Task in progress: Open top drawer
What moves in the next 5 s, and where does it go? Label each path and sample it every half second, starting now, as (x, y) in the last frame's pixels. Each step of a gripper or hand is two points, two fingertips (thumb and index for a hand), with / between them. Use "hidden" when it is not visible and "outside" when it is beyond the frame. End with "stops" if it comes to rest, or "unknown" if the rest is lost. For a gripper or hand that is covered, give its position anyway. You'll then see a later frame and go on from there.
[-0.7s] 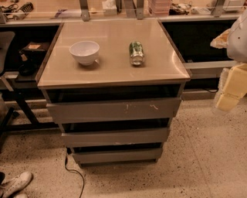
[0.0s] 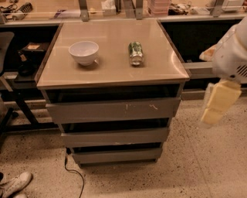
robot gripper with yellow fingers: (204, 126)/(200, 58) (175, 140)/(174, 79) (166, 145)/(165, 86) (156, 144)/(160, 92) (148, 141)/(154, 93) (142, 137)/(150, 94) (142, 135)/(149, 94) (141, 133)/(148, 95) (141, 133)/(148, 96) (140, 135)/(147, 99) (141, 140)/(148, 104)
human hand: outside outside outside outside outside outside outside (3, 139)/(0, 144) (3, 146)/(0, 150) outside outside

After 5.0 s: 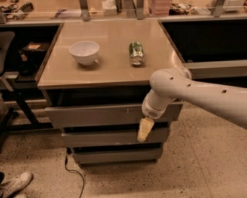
gray top drawer: (113, 108) (114, 115) (114, 118) (114, 118) (114, 119) (114, 122) (114, 123) stops
robot gripper with yellow fingers: (141, 140)/(148, 104) (147, 149)/(153, 108) (148, 153)/(154, 110) (147, 156)/(153, 113) (149, 160)/(154, 117) (156, 168)/(161, 122) (163, 180)/(169, 129) (165, 185)/(171, 130) (156, 172)/(161, 123) (146, 163)/(153, 118) (148, 166)/(154, 122)

